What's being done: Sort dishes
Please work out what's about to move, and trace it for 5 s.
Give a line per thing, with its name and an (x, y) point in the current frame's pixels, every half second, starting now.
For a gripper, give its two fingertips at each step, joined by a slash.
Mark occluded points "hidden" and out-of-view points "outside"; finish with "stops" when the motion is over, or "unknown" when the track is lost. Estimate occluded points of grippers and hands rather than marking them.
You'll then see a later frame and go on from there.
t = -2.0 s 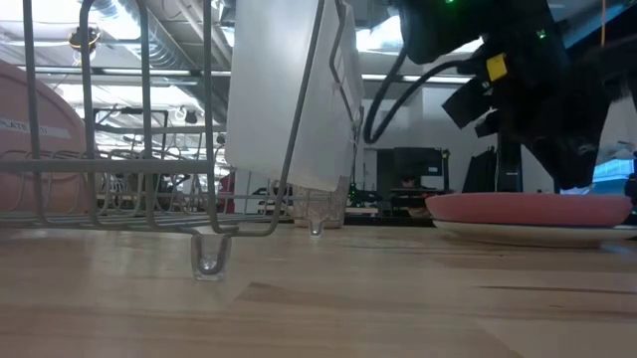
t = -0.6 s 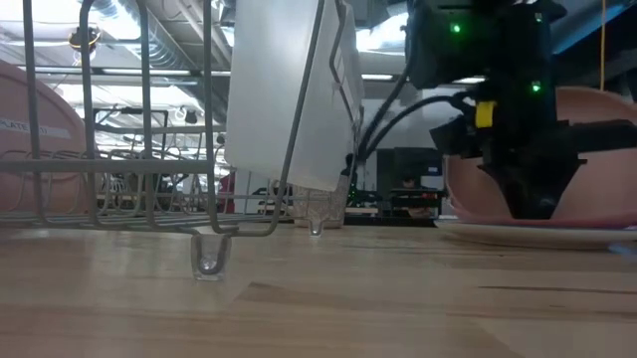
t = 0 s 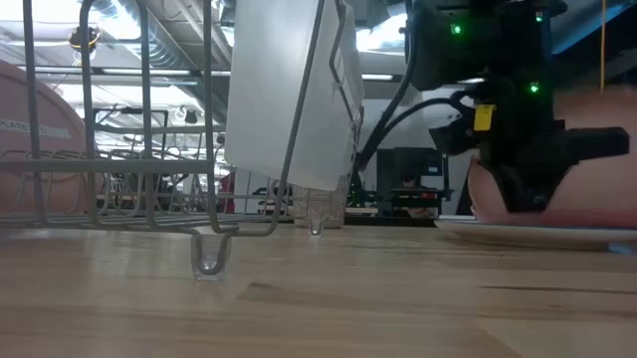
pink plate: (567, 159) (564, 197) (562, 212) stops
robot's right gripper: (525, 227)/(515, 222) (517, 203)/(508, 197) (521, 179)/(513, 175) (487, 175)/(492, 174) (448, 179)/(458, 179) (445, 180)/(454, 179) (444, 181)/(459, 179) (459, 194)/(476, 190) (438, 198)/(457, 197) (447, 198)/(466, 197) (447, 198)/(466, 197)

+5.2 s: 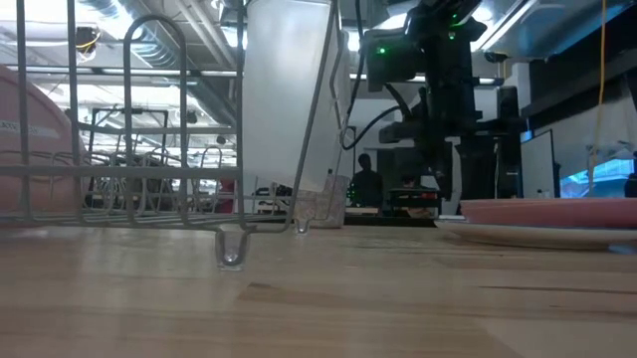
pink plate: (562, 212) (567, 210) (562, 210) (554, 210) (549, 206) (540, 189) (501, 151) (450, 101) (411, 53) (397, 40) (397, 40)
pink plate: (563, 216) (568, 216) (563, 216) (556, 216) (551, 216) (541, 216) (535, 216) stops
robot's right gripper: (447, 198)/(466, 196) (467, 211)/(487, 208) (459, 212)/(476, 210) (456, 212)/(458, 212) (466, 212)/(466, 212) (475, 188)/(476, 188) (450, 121)/(450, 121) (431, 54)/(431, 55) outside outside outside

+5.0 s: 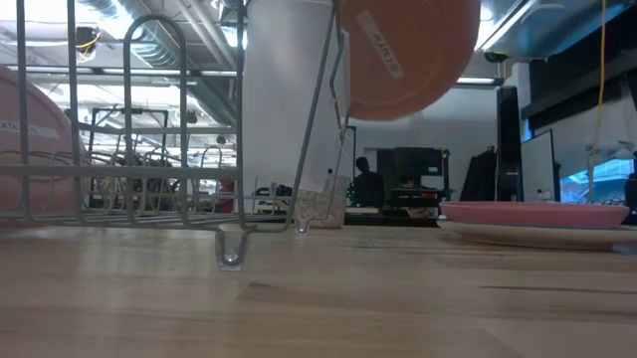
pink plate: (397, 40) (385, 40) (450, 158) (473, 226) (460, 226) (461, 242) (461, 242) (474, 232) (468, 183) (449, 108) (430, 34)
pink plate: (535, 216) (535, 216) (535, 211) (545, 216) (545, 217) (545, 217) (545, 217) (554, 217) (559, 218) stops
white plate: (548, 234) (548, 234) (548, 234) (548, 234) (548, 234) (548, 234) (548, 234) hidden hidden hidden (564, 234)
robot's right gripper: outside outside outside outside/(440, 0) (487, 37)/(469, 62) (632, 178)/(551, 196) (617, 241)/(548, 238) (626, 293)/(565, 279) (604, 241)/(596, 241) (590, 30)/(587, 32) outside

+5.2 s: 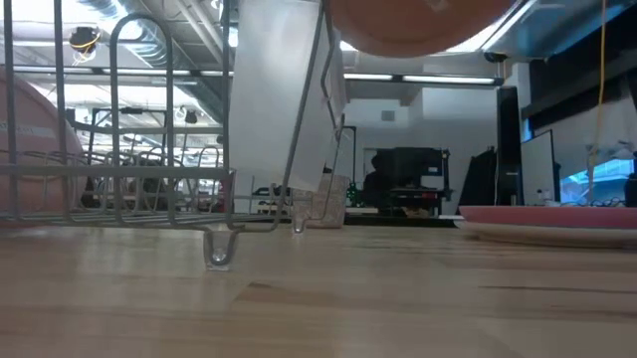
pink plate: (422, 4) (413, 4) (405, 12) (388, 12) (307, 4) (212, 9) (121, 34) (69, 58) (52, 71) (53, 73) (59, 73)
robot's left gripper: outside outside outside outside outside outside outside (124, 20)/(126, 19) (120, 25)/(121, 24) (122, 24)/(123, 23) (126, 20)/(128, 19)
robot's right gripper: outside outside outside outside outside outside outside outside (390, 42)/(388, 38) (394, 46)/(391, 42) (394, 46)/(391, 42)

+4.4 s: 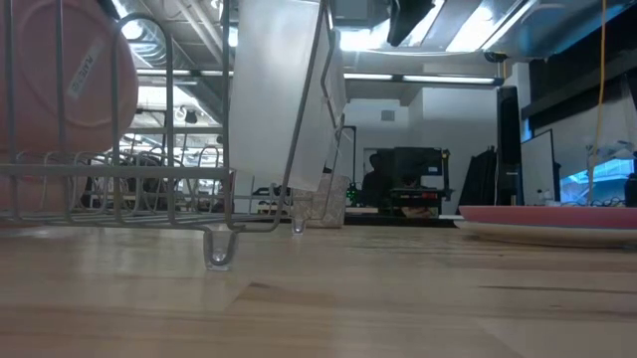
pink plate: (52, 74) (60, 71) (55, 80) (47, 88) (42, 94) (43, 99) (42, 102) (40, 104) (39, 111) stops
wire dish rack with white utensil holder: (160, 132) (160, 132) (159, 132) (153, 132) (141, 131) (124, 130) (117, 129) stops
pink plate with white label: (8, 144) (8, 144) (8, 144) (8, 144) (11, 145) (19, 146) stops
robot's left gripper: (120, 27)/(121, 26) (127, 18)/(128, 17) (119, 34)/(124, 30) (108, 44)/(117, 38) (91, 55)/(102, 46) (90, 57)/(102, 49) (85, 65)/(100, 57) (78, 61)/(95, 51) (80, 59)/(96, 47) (86, 65)/(102, 56) (87, 72)/(106, 65)

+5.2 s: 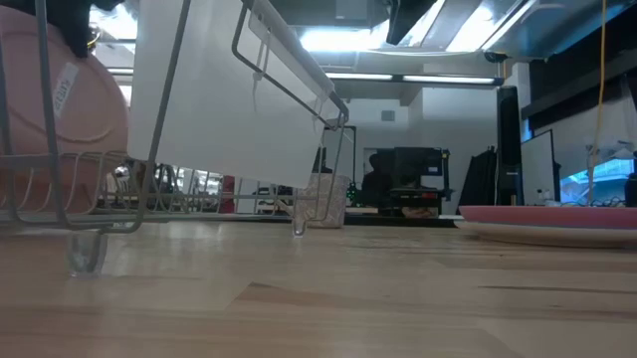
pink plate: (40, 112) (42, 110) (38, 122) (33, 124) (37, 122) (37, 123) (36, 134) (36, 146) stops
robot's left gripper: (71, 71)/(86, 63) (75, 72)/(90, 63) (64, 91)/(77, 84) (27, 84)/(45, 71) (82, 93)/(105, 82) (82, 101)/(98, 89) (83, 91)/(94, 78) (135, 75)/(152, 56) (316, 13)/outside (425, 25)/outside (400, 41)/(399, 10)
robot's right gripper: (393, 45)/(390, 44) (392, 45)/(389, 43) (389, 42)/(385, 43) (388, 42)/(384, 43) (388, 42)/(384, 42) (388, 41)/(384, 42) (388, 41)/(384, 42) (389, 41)/(384, 42) (421, 25)/(412, 33) outside (565, 44)/(546, 52)

